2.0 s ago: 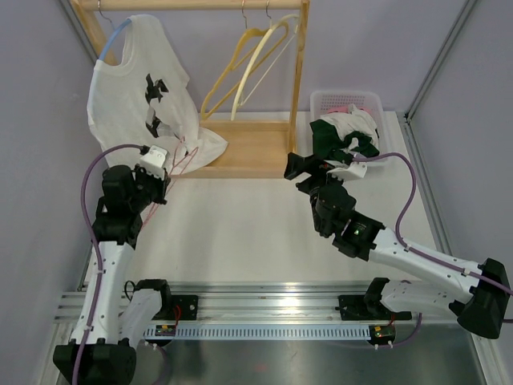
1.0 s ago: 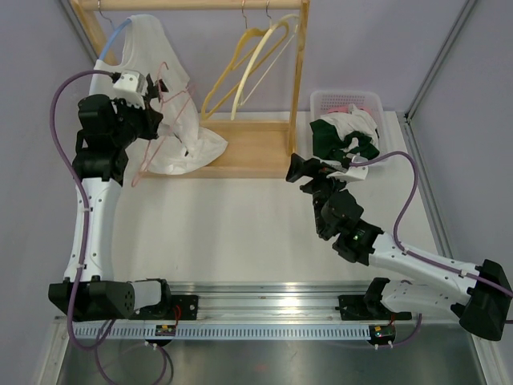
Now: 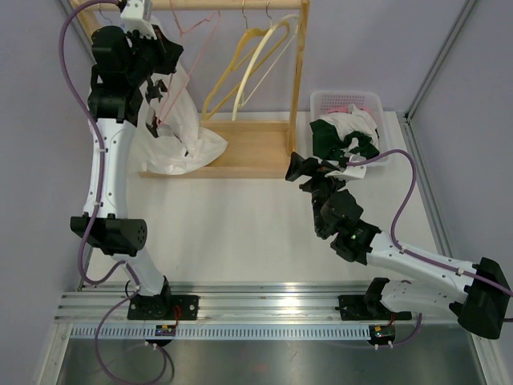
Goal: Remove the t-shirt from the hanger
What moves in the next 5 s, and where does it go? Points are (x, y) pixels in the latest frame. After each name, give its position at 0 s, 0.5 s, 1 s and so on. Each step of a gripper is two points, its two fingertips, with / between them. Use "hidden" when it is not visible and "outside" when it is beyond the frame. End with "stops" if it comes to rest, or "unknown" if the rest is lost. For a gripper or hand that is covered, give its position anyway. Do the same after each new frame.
pink wire hanger: (186, 53) (204, 55) (222, 57) (225, 56) stops
robot's left gripper: (181, 46)/(181, 46) (214, 53)/(214, 53) (221, 49)/(223, 50) (219, 47)/(220, 48) (216, 46)/(222, 47) (210, 48)/(224, 52) (162, 58)/(191, 65) (140, 68)/(176, 76) (108, 46)/(149, 55) (84, 32)/(122, 38) (100, 29)/(125, 33)
robot's right gripper: (295, 152)/(323, 159) (295, 151)/(323, 159) (295, 151)/(323, 159) (294, 151)/(323, 159) (295, 151)/(323, 159) (295, 151)/(323, 159) (293, 153)/(322, 159) (290, 149)/(322, 153) (305, 146)/(338, 150) stops

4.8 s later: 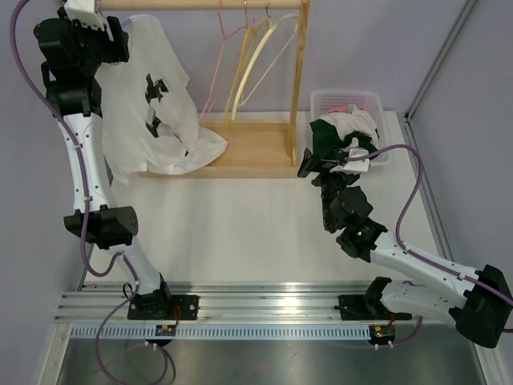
white printed t-shirt: (148, 111) (148, 111) (148, 109) (149, 109) (149, 109) (149, 107) (149, 107) (150, 112) (155, 143) (166, 172) (180, 182)
blue hanger: (112, 56) (112, 56) (113, 54) (114, 54) (115, 52) (115, 49) (116, 49) (118, 58) (132, 105) (149, 157) (161, 185)
robot's left gripper: (98, 29)/(125, 33) (101, 24)/(119, 27) (110, 26)/(119, 27) (114, 23)/(114, 23) (115, 22)/(115, 22) (114, 17)/(114, 17) (111, 11)/(111, 11) (116, 26)/(116, 26) (134, 77)/(134, 77) (147, 139)/(147, 139) (162, 171)/(162, 171)
robot's right gripper: (307, 149)/(339, 152) (306, 149)/(338, 152) (306, 150)/(339, 153) (307, 150)/(338, 153) (307, 150)/(339, 154) (307, 150)/(339, 154) (306, 152)/(338, 155) (303, 154)/(335, 156) (297, 154)/(329, 154) (274, 162)/(304, 153) (251, 172)/(276, 158)

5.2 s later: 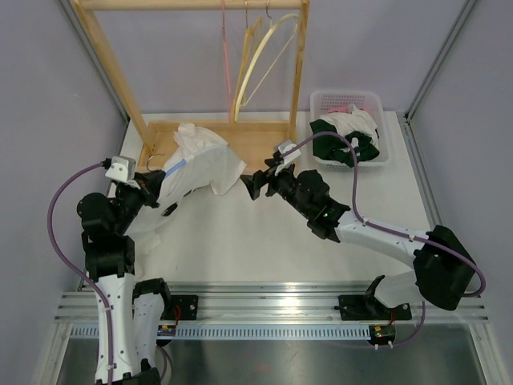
white printed t-shirt: (180, 183) (181, 183) (181, 183) (181, 183) (182, 183) (184, 183) (187, 183) (192, 186) (199, 192) (213, 197) (224, 198)
blue hanger: (163, 186) (164, 186) (165, 186) (165, 186) (168, 187) (172, 187) (179, 189) (187, 193) (196, 196) (210, 200) (221, 204)
robot's left gripper: (163, 171)/(163, 171) (166, 170)/(166, 170) (169, 171)/(169, 171) (169, 171)/(169, 171) (172, 172)/(172, 172) (176, 175)/(176, 175) (180, 178)/(180, 178) (188, 185)/(188, 185) (195, 190)/(195, 190) (207, 191)/(207, 191) (211, 197)/(211, 197)
robot's right gripper: (241, 175)/(264, 160) (227, 176)/(250, 161) (218, 183)/(241, 168) (193, 181)/(219, 168) (190, 175)/(213, 168) (205, 168)/(205, 167) (226, 165)/(226, 165) (237, 165)/(237, 165) (247, 163)/(247, 163) (256, 147)/(256, 147) (275, 144)/(275, 144)

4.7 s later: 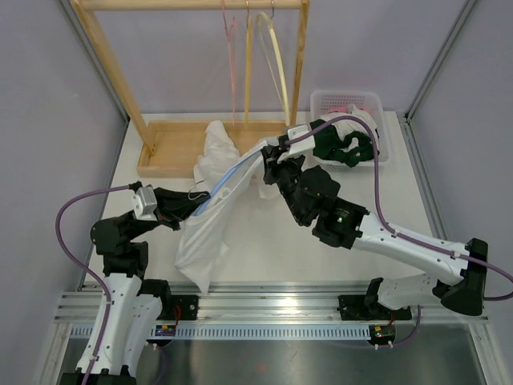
white printed t-shirt: (220, 199) (227, 198) (226, 200) (227, 201) (226, 203) (221, 207) (215, 212) (215, 215) stops
blue hanger: (216, 202) (224, 205) (225, 210) (224, 211) (219, 207) (219, 205) (221, 203) (220, 200) (214, 204) (208, 211) (205, 215)
robot's left gripper: (209, 193)/(209, 193) (212, 202)/(212, 202) (211, 222)/(211, 222) (209, 223)/(209, 223) (207, 212)/(207, 212) (207, 217)/(207, 217) (209, 219)/(209, 220) (207, 218)/(207, 218) (202, 220)/(202, 220) (203, 208)/(203, 208) (203, 200)/(203, 200)
robot's right gripper: (264, 144)/(264, 144) (284, 143)/(284, 143) (297, 152)/(297, 152) (294, 163)/(294, 163) (281, 176)/(281, 176) (252, 188)/(252, 188) (214, 233)/(214, 233) (212, 243)/(222, 219) (222, 230)/(236, 208) (234, 230)/(248, 206) (235, 221)/(242, 198)

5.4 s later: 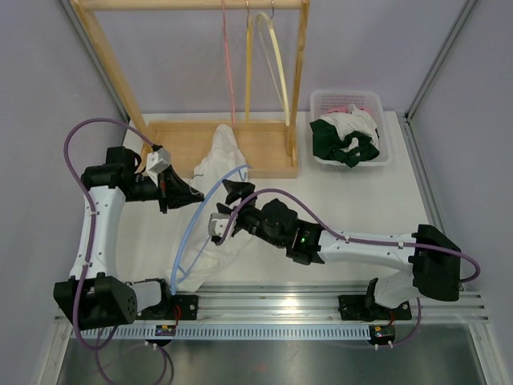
blue hanger: (204, 220) (203, 221) (202, 223) (200, 224) (200, 223) (203, 218) (205, 215) (207, 216) (206, 210) (206, 207) (205, 204)
robot's left gripper: (204, 197)/(204, 197) (204, 197)/(204, 197) (204, 198)/(204, 198) (204, 198)/(204, 198) (204, 196)/(204, 198) (204, 186)/(205, 207) (194, 187)/(206, 206) (188, 176)/(208, 194) (188, 183)/(207, 203) (198, 190)/(206, 199) (204, 195)/(207, 198)
robot's right gripper: (218, 203)/(222, 181) (218, 198)/(220, 175) (218, 196)/(219, 180) (216, 189)/(216, 189) (218, 187)/(218, 187) (229, 182)/(229, 182) (234, 182)/(234, 182) (236, 182)/(236, 182) (236, 177)/(236, 177) (235, 176)/(235, 176) (234, 174)/(234, 174)

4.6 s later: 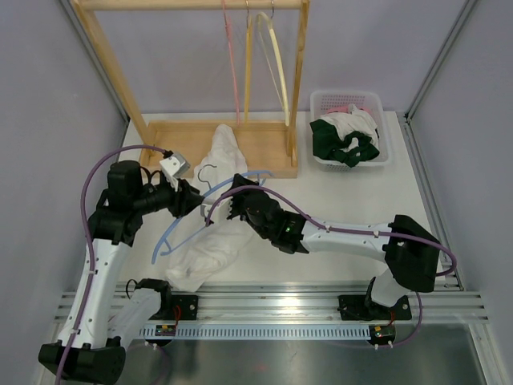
blue hanger: (206, 206) (204, 203) (199, 202) (186, 201) (166, 193) (157, 151) (165, 75) (171, 60) (170, 54) (175, 51) (175, 54)
robot's left gripper: (200, 192)/(205, 198) (205, 195)/(205, 196) (203, 195)/(204, 196) (196, 194)/(197, 195) (173, 187)/(174, 188) (157, 136)/(159, 137) (164, 64)/(166, 65) (169, 53)/(170, 54) (165, 38)/(167, 38) (172, 37)/(174, 37) (172, 39)/(175, 39)
robot's right gripper: (235, 176)/(235, 176) (234, 174)/(234, 174) (232, 180)/(234, 165) (232, 185)/(241, 158) (237, 186)/(254, 159) (249, 187)/(274, 160) (264, 191)/(292, 164) (270, 192)/(298, 166) (269, 193)/(297, 166) (270, 196)/(297, 168) (267, 198)/(293, 170)

